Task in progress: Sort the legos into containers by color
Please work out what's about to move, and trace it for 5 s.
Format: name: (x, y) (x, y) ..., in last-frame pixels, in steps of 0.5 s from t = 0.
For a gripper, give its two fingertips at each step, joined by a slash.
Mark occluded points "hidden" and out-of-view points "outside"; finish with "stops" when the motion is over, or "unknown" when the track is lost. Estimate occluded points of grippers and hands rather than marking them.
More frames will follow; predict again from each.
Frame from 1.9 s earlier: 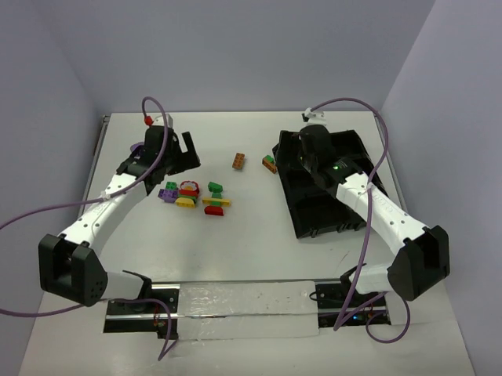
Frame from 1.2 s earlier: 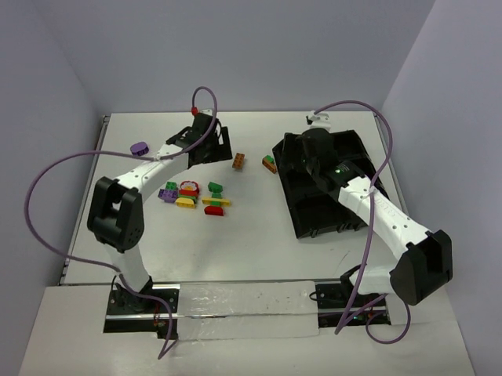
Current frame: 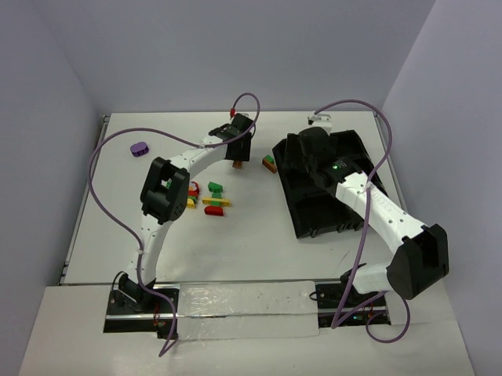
flat orange lego plate: (238, 161) (238, 161) (233, 168) (228, 152) (239, 148) (240, 148) (242, 150) (244, 151) (243, 151) (235, 148) (228, 144)
small green lego brick: hidden hidden hidden (233, 154) (244, 149) (245, 149) (247, 151) (249, 153) (249, 153) hidden hidden
robot's left gripper: (229, 158)/(243, 159) (234, 161)/(241, 161) (227, 169)/(234, 169) (232, 150)/(236, 150) (240, 146)/(241, 146) (240, 147)/(241, 147) (243, 149)/(244, 149) (245, 150)/(246, 150) (245, 151)/(246, 151) (233, 141)/(234, 141) (227, 143)/(231, 142)
robot's right gripper: (291, 157)/(318, 160) (290, 158)/(317, 160) (277, 161)/(301, 161) (259, 160)/(274, 154) (257, 156)/(265, 155) (254, 152)/(258, 152) (249, 153)/(252, 153) (248, 152)/(249, 152) (250, 154)/(251, 154) (274, 145)/(280, 147) (303, 144)/(311, 147)

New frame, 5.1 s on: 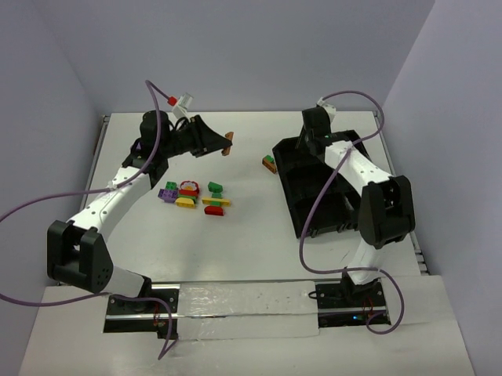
flat orange lego plate: (227, 144) (229, 144) (240, 143) (271, 154) (276, 162) (278, 166) (277, 163) hidden (304, 129) (347, 129) (344, 140)
robot's left gripper: (227, 143)/(231, 142) (227, 143)/(231, 142) (234, 144)/(239, 142) (269, 156)/(275, 156) (276, 162)/(281, 162) (278, 165)/(283, 166) (276, 162)/(282, 163) (273, 160)/(279, 161) (261, 160)/(281, 163) (249, 155)/(269, 154) (248, 161)/(267, 156)
robot's right gripper: (303, 144)/(311, 147) (300, 140)/(307, 143) (297, 144)/(312, 149) (322, 141)/(340, 150) (295, 153)/(309, 162) (281, 150)/(292, 160) (277, 152)/(282, 156) (278, 156)/(279, 157) (296, 135)/(297, 136) (352, 123)/(353, 124) (349, 134)/(351, 137)

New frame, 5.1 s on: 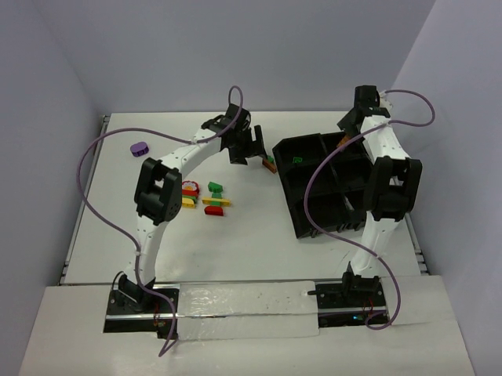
flat orange lego plate: (269, 165) (269, 165) (269, 165) (267, 165) (261, 169) (256, 169) stops
small green lego brick: (269, 160) (269, 160) hidden hidden hidden hidden (257, 159) stops
robot's left gripper: (248, 163)/(267, 158) (255, 162)/(269, 156) (261, 165)/(275, 159) (261, 168)/(270, 164) (261, 169)/(266, 167) (254, 160)/(258, 159) (252, 165)/(256, 165) (255, 168)/(259, 168) (253, 166)/(256, 166) (252, 165)/(255, 165) (246, 165)/(257, 164)
robot's right gripper: (344, 130)/(354, 140) (339, 124)/(353, 137) (337, 117)/(351, 130) (334, 116)/(348, 130) (329, 116)/(344, 130) (303, 122)/(319, 131) (268, 148)/(281, 156) (253, 152)/(264, 159) (252, 155)/(258, 161) (254, 155)/(258, 159) (257, 154)/(261, 158)

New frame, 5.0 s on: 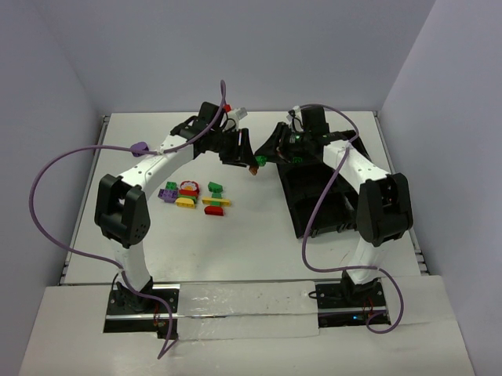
small green lego brick: (260, 161) (261, 161) (262, 162) (263, 163) (263, 162) (261, 162) (260, 161) (260, 161) (260, 161) (267, 158) (298, 143)
robot's left gripper: (247, 165)/(257, 164) (249, 166)/(258, 165) (255, 169)/(257, 169) (257, 169)/(257, 169) (257, 168)/(257, 168) (256, 168)/(256, 168) (255, 167)/(255, 167) (254, 167)/(254, 167) (254, 167)/(254, 167) (254, 166)/(254, 166) (247, 161)/(247, 161)
robot's right gripper: (257, 154)/(262, 159) (257, 155)/(262, 160) (258, 156)/(263, 161) (259, 156)/(264, 160) (260, 155)/(265, 160) (258, 153)/(266, 161) (258, 154)/(265, 162) (259, 156)/(264, 161) (258, 157)/(263, 163) (264, 156)/(268, 161) (298, 138)/(305, 143)

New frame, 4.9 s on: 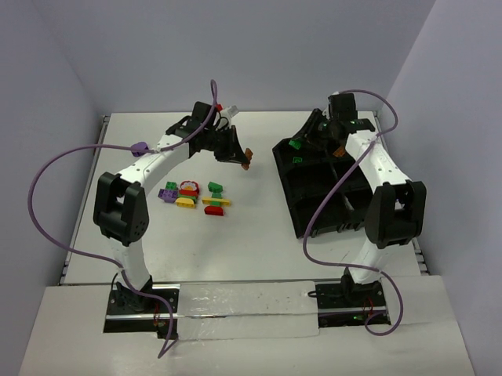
flat orange lego plate: (247, 159) (247, 159) (250, 157) (253, 155) (254, 154) (253, 154) (278, 148) (332, 140) (345, 146) (346, 150) (346, 150)
small green lego brick: (296, 143) (307, 143) (306, 150) (305, 158) stops
robot's left gripper: (247, 161)/(247, 161) (247, 161)/(247, 161) (250, 161)/(250, 161) (255, 157)/(255, 157) (254, 156)/(254, 156) (252, 156)/(252, 156) (235, 154)/(254, 154) (179, 152)/(201, 143) (138, 169)/(158, 153) (128, 156)/(144, 140) (123, 149)/(137, 132)
robot's right gripper: (294, 139)/(300, 144) (305, 139)/(312, 143) (291, 140)/(300, 144) (261, 132)/(274, 140) (252, 140)/(266, 149) (250, 147)/(254, 150) (275, 134)/(281, 138) (344, 125)/(350, 131) (342, 131)/(355, 142) (328, 123)/(343, 134) (301, 119)/(317, 129)

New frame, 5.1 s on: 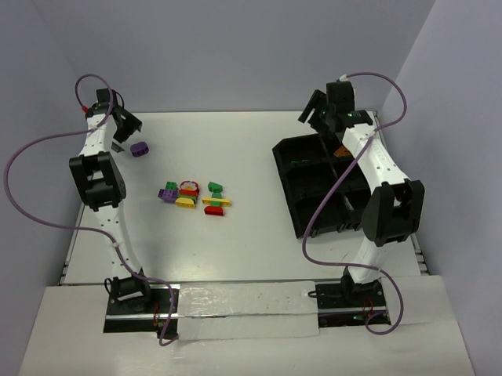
rounded purple lego brick: (140, 149) (147, 146) (150, 146) (151, 145) (153, 143) (159, 145) (184, 146) (210, 160) (237, 173) (246, 185) (246, 192)
robot's left gripper: (124, 149)/(139, 132) (148, 152)/(163, 137) (142, 157)/(161, 147) (139, 150)/(159, 144) (148, 142)/(165, 137) (153, 144)/(165, 140) (180, 141)/(193, 138) (225, 151)/(238, 150) (241, 172)/(254, 171) (242, 184)/(255, 183) (237, 181)/(259, 179)
robot's right gripper: (301, 119)/(317, 129) (297, 131)/(313, 140) (293, 132)/(310, 141) (293, 136)/(310, 145) (295, 140)/(312, 148) (293, 139)/(310, 147) (293, 138)/(311, 146) (300, 161)/(317, 169) (294, 165)/(312, 173) (283, 179)/(300, 184) (281, 177)/(298, 183)

